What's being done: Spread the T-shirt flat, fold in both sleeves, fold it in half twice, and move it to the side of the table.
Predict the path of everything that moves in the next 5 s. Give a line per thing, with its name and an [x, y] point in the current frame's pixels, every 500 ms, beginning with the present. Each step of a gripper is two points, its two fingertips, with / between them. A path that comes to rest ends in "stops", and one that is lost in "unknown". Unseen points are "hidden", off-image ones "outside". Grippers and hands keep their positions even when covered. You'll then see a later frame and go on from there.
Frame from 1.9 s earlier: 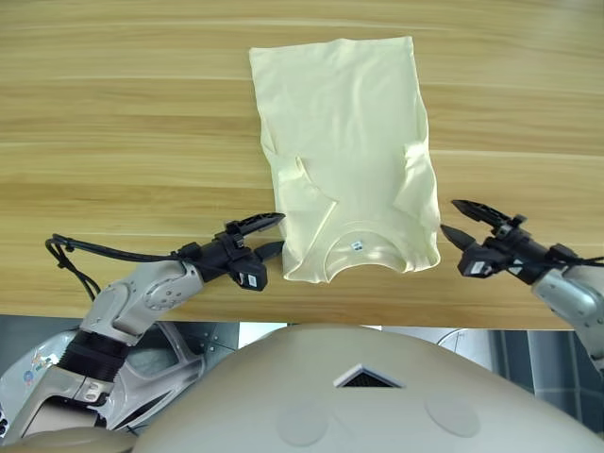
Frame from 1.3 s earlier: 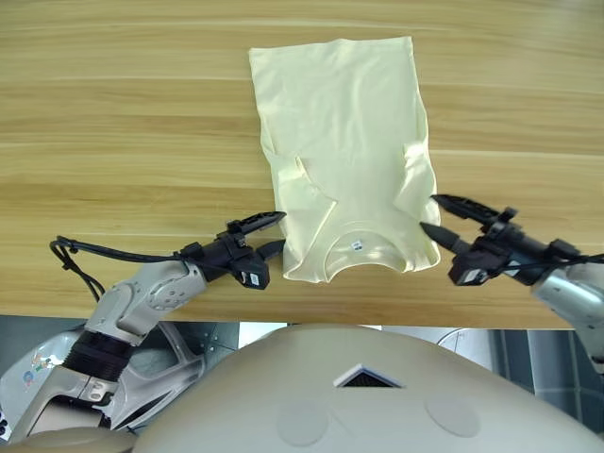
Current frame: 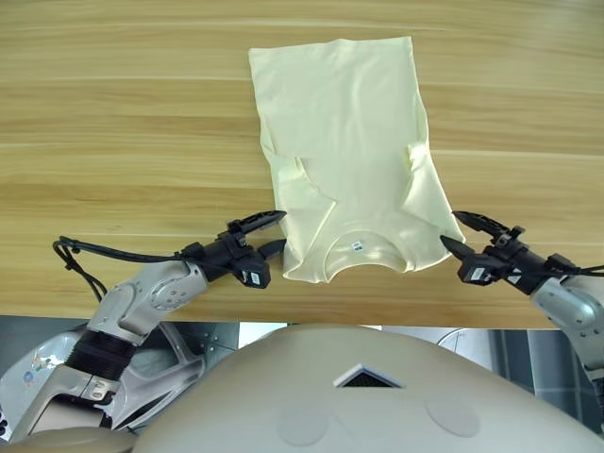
pale yellow T-shirt: [348, 159] [348, 159] [348, 159] [348, 158] [347, 157] [346, 156] [343, 173] [340, 183] [341, 144] [339, 127] [337, 115]
left gripper: [287, 212]/[290, 240] [278, 219]/[281, 246] [286, 236]/[287, 265] [292, 239]/[291, 265] [296, 243]/[295, 259] [301, 247]/[299, 253] [286, 243]/[284, 247] [270, 215]/[268, 219] [268, 103]/[269, 107] [252, 70]/[255, 73] [253, 57]/[256, 59]
right gripper: [452, 212]/[440, 236] [535, 137]/[499, 170] [480, 205]/[467, 230] [452, 219]/[444, 246] [445, 221]/[443, 237] [439, 223]/[441, 229] [422, 234]/[426, 238] [409, 220]/[412, 225] [421, 96]/[420, 107] [415, 69]/[414, 80] [416, 59]/[412, 64]

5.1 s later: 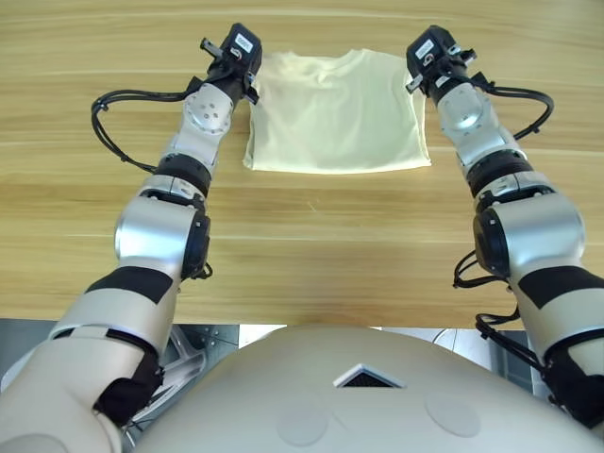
pale yellow T-shirt: [337, 113] [337, 112] [343, 144] [362, 185] [353, 176] [344, 168] [335, 171] [327, 178] [320, 185] [317, 187] [315, 195]
left gripper: [253, 55]/[257, 57] [107, 17]/[151, 15] [116, 51]/[155, 42] [158, 28]/[199, 29] [235, 57]/[254, 74] [312, 86]/[308, 118] [325, 124]/[324, 159] [323, 165]/[330, 198] [320, 206]/[336, 237] [305, 216]/[320, 244] [288, 206]/[309, 234]
right gripper: [416, 57]/[412, 60] [349, 56]/[323, 93] [303, 170]/[309, 199] [462, 142]/[429, 180] [434, 133]/[403, 171] [405, 125]/[377, 162] [398, 131]/[372, 166] [397, 139]/[372, 173] [397, 148]/[372, 181] [390, 155]/[369, 187] [388, 157]/[368, 190]

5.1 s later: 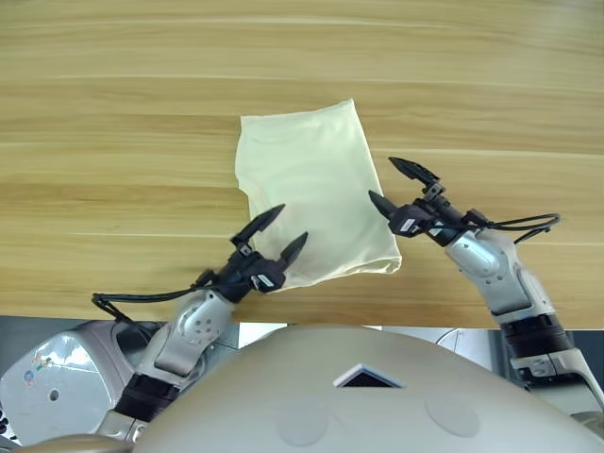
pale yellow T-shirt: [314, 196] [314, 196] [314, 196] [314, 196] [316, 196] [317, 195] [318, 219] [314, 182] [308, 151] [307, 142] [307, 139]
left gripper: [285, 204]/[308, 231] [176, 154]/[209, 184] [252, 247]/[255, 276] [280, 255]/[278, 285] [285, 264]/[283, 279] [289, 271]/[286, 275] [284, 290]/[281, 294] [267, 204]/[268, 211] [244, 134]/[250, 142] [206, 115]/[222, 117] [164, 104]/[191, 101]
right gripper: [388, 157]/[368, 190] [474, 152]/[444, 186] [423, 229]/[412, 260] [392, 224]/[392, 257] [391, 236]/[393, 254] [389, 248]/[393, 254] [382, 279]/[387, 286] [374, 204]/[378, 216] [362, 118]/[363, 131] [379, 93]/[370, 109] [404, 83]/[384, 103]

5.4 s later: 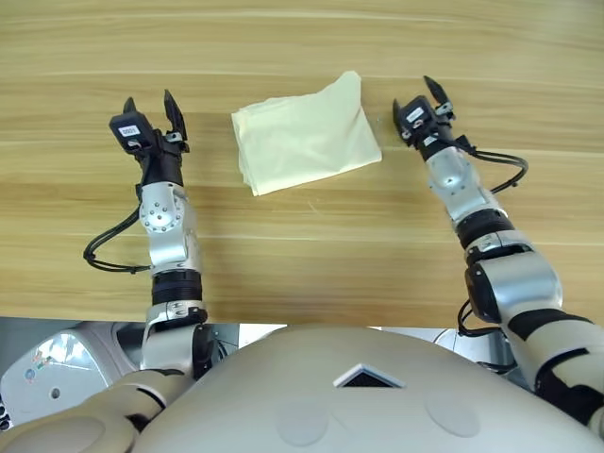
pale yellow T-shirt: [307, 136] [308, 134] [310, 133] [304, 126] [298, 143] [290, 189] [284, 209] stops
left gripper: [130, 96]/[166, 89] [193, 88]/[225, 96] [257, 80]/[284, 102] [285, 76]/[309, 106] [279, 108]/[302, 134] [265, 158]/[291, 182] [253, 166]/[284, 189] [279, 138]/[306, 166] [306, 118]/[327, 150] [313, 125]/[332, 155] [314, 124]/[331, 154]
right gripper: [424, 76]/[394, 98] [408, 60]/[379, 85] [393, 44]/[364, 71] [386, 31]/[355, 59] [390, 66]/[359, 94] [391, 118]/[363, 147] [379, 150]/[357, 179] [372, 152]/[353, 179] [365, 154]/[346, 180] [352, 169]/[334, 194] [350, 169]/[332, 195]

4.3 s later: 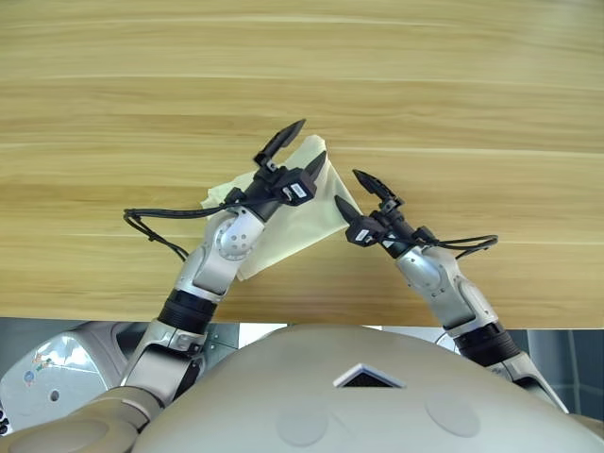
pale yellow T-shirt: [283, 209] [283, 207] [278, 209] [274, 210] [271, 210] [270, 210] [270, 212] [271, 211] [273, 209] [417, 132] [543, 142]
left gripper: [306, 119]/[327, 150] [325, 133]/[340, 163] [299, 112]/[317, 141] [280, 88]/[302, 119] [265, 64]/[292, 98] [296, 93]/[313, 127] [312, 114]/[324, 146] [257, 78]/[289, 98] [165, 13]/[232, 16] [0, 18]/[62, 14] [0, 109]/[10, 87]
right gripper: [353, 169]/[335, 194] [351, 168]/[333, 193] [348, 171]/[330, 196] [346, 173]/[328, 199] [343, 176]/[326, 201] [341, 175]/[324, 201] [343, 177]/[325, 203] [320, 177]/[304, 204] [280, 173]/[265, 203] [449, 111]/[409, 115] outside

